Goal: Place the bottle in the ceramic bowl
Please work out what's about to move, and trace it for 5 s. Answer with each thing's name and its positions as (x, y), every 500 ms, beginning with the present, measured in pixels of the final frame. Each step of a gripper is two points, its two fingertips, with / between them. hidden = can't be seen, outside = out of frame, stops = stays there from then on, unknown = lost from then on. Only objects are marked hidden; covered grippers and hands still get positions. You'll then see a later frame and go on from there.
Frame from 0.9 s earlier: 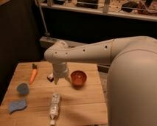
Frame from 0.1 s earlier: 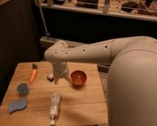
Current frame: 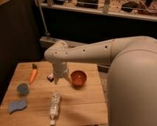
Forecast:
clear plastic bottle: (55, 108) (55, 108) (55, 108) (55, 108) (55, 108) (55, 108) (55, 108) (55, 108) (54, 107) (54, 98) (58, 87)
robot's right gripper: (55, 82)/(70, 81) (55, 82)/(70, 81) (55, 82)/(70, 81) (55, 82)/(70, 81) (50, 88)/(66, 86) (46, 97)/(62, 95) (45, 102)/(60, 98) (47, 102)/(61, 99) (50, 103)/(54, 102) (53, 92)/(54, 92) (59, 79)/(60, 79)

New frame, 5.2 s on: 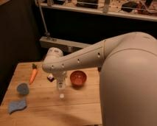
clear plastic bottle: (61, 82) (63, 73) (69, 69) (72, 69) (76, 68) (79, 68) (82, 71) (82, 72) (80, 73) stops
robot's right gripper: (61, 75)/(62, 75) (62, 67)/(63, 66) (70, 63)/(71, 63) (78, 61)/(79, 61) (79, 62)/(80, 62) (76, 62)/(82, 62) (77, 65)/(90, 66) (76, 65)/(90, 66) (76, 65)/(90, 66) (71, 66)/(87, 68) (65, 68)/(81, 69)

